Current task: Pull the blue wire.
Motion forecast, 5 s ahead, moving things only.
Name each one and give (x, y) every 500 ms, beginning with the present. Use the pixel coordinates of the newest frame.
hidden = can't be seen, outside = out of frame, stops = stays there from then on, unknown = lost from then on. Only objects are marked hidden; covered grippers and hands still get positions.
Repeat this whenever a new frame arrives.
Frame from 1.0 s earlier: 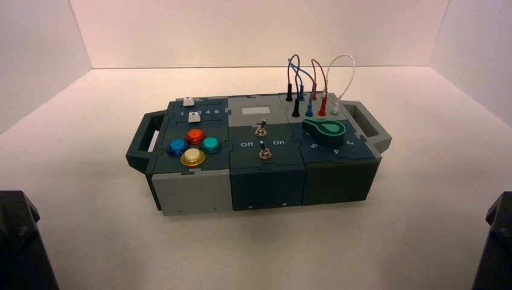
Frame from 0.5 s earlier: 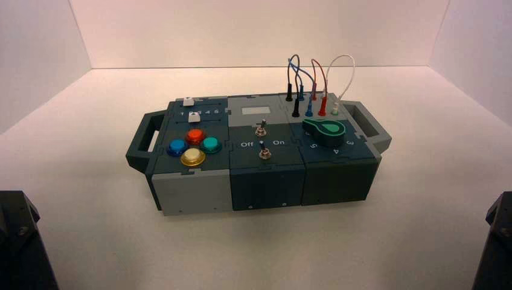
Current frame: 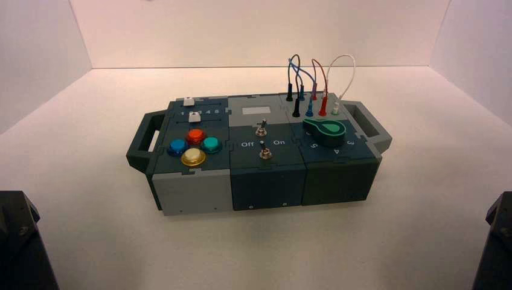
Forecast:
robot's left gripper: outside (192, 35) (216, 59) (218, 57) (218, 57) (222, 57) (222, 56) (223, 55) (223, 55) (224, 52) (224, 50)
robot's right gripper: outside (390, 19) (333, 65) (328, 81) (322, 82) (328, 82) (320, 86) (314, 91) (315, 91) (320, 69) (328, 74)

